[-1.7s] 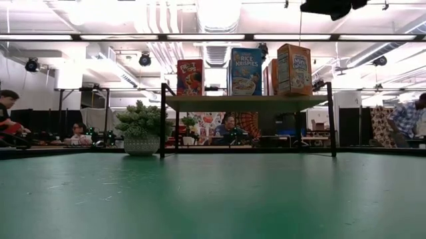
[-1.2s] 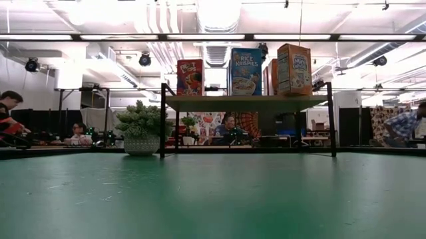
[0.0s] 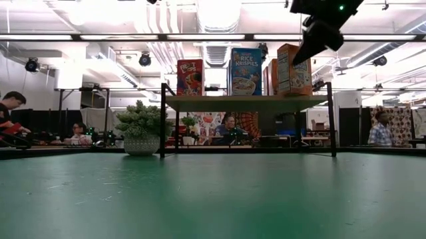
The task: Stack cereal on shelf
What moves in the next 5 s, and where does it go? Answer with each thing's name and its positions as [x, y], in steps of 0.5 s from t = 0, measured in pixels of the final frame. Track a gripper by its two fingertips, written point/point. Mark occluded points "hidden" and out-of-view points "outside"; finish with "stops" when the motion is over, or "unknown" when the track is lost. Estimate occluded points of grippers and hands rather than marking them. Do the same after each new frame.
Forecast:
robot's right gripper: [293, 65]/[293, 65] [286, 62]/[286, 61] [297, 73]/[297, 73] [291, 74]/[291, 74] [292, 74]/[292, 74] [294, 82]/[294, 81] [302, 82]/[302, 81] [299, 81]/[299, 81] [282, 47]/[282, 47] [265, 31]/[265, 31] [271, 47]/[271, 47]

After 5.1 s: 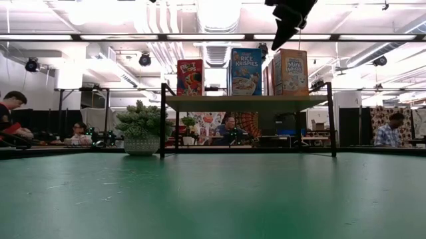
robot's right gripper: [272, 50]/[272, 50] [274, 54]/[274, 54] [274, 54]/[274, 54] [273, 54]/[273, 54] [274, 47]/[274, 47] [301, 50]/[301, 50] [303, 55]/[303, 55] [307, 55]/[307, 55] [288, 46]/[288, 46] [287, 54]/[287, 54] [289, 54]/[289, 54]

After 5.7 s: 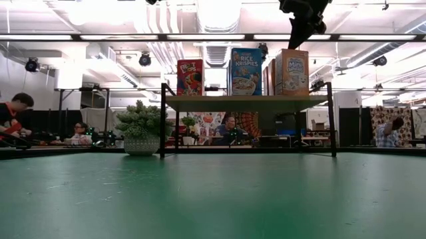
robot's left gripper: outside [189, 9]/outside [126, 43]/[132, 31] [21, 33]/[32, 19] outside outside outside outside outside outside outside
robot's right gripper: [289, 52]/[289, 52] [289, 49]/[289, 49] [277, 17]/[277, 17] [277, 0]/[277, 0] outside outside outside outside outside outside [278, 2]/[278, 2]

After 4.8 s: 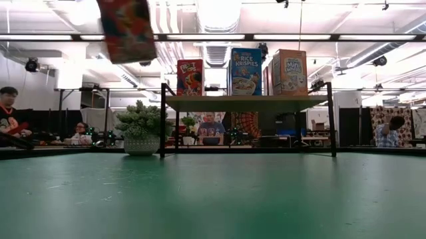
red Froot Loops cereal box: [126, 23] [147, 39] [167, 54] [187, 70] [189, 71] [191, 74] stops
robot's left gripper: outside [180, 8]/[175, 3] [189, 41]/[186, 39] [187, 50]/[185, 48] [188, 52]/[186, 50] [189, 51]/[187, 49] [183, 23]/[181, 20] [173, 28]/[170, 26] [165, 34]/[165, 33] [164, 47]/[164, 48] [163, 52]/[164, 52]
robot's right gripper: [277, 1]/[277, 1] [279, 3]/[279, 3] [279, 3]/[279, 3] [279, 3]/[279, 3] [279, 3]/[279, 3] [279, 3]/[279, 3] [276, 5]/[276, 5] [260, 17]/[260, 17] [236, 19]/[236, 19] [211, 31]/[211, 31] [209, 52]/[209, 52]

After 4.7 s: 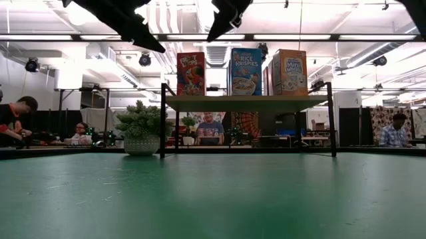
robot's left gripper: [163, 51]/[163, 51] [165, 49]/[166, 49] [171, 54]/[171, 55] [177, 64]/[178, 65] [174, 61]/[175, 61] [176, 60]/[177, 60] [171, 60]/[172, 60] [168, 56]/[169, 56] [165, 47]/[166, 47] [162, 44]/[163, 44] [161, 45]/[162, 45]
robot's right gripper: [208, 41]/[208, 41] [210, 55]/[210, 55] [210, 57]/[210, 57] [211, 62]/[211, 62] [210, 62]/[210, 62] [208, 61]/[208, 61] [207, 60]/[207, 60] [205, 59]/[205, 59] [203, 60]/[203, 60] [210, 54]/[210, 54] [209, 66]/[209, 66]

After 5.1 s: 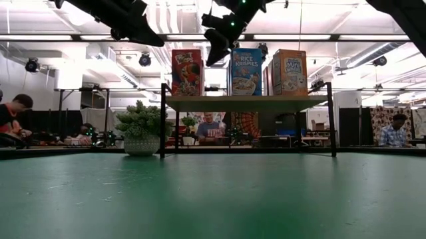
robot's left gripper: [161, 45]/[162, 45] [161, 45]/[162, 45] [161, 45]/[162, 45] [149, 38]/[150, 37] [132, 36]/[131, 35] [122, 42]/[121, 40] [118, 45]/[118, 44] [110, 48]/[109, 46] [105, 65]/[104, 64] [107, 52]/[105, 51] [108, 54]/[107, 53]
robot's right gripper: [208, 66]/[208, 66] [206, 67]/[206, 67] [206, 65]/[206, 65] [211, 50]/[211, 50] [239, 34]/[239, 34] [285, 35]/[285, 35] [312, 28]/[312, 28] [334, 22]/[334, 22] [334, 50]/[334, 50] [336, 53]/[336, 53] [336, 53]/[336, 53]

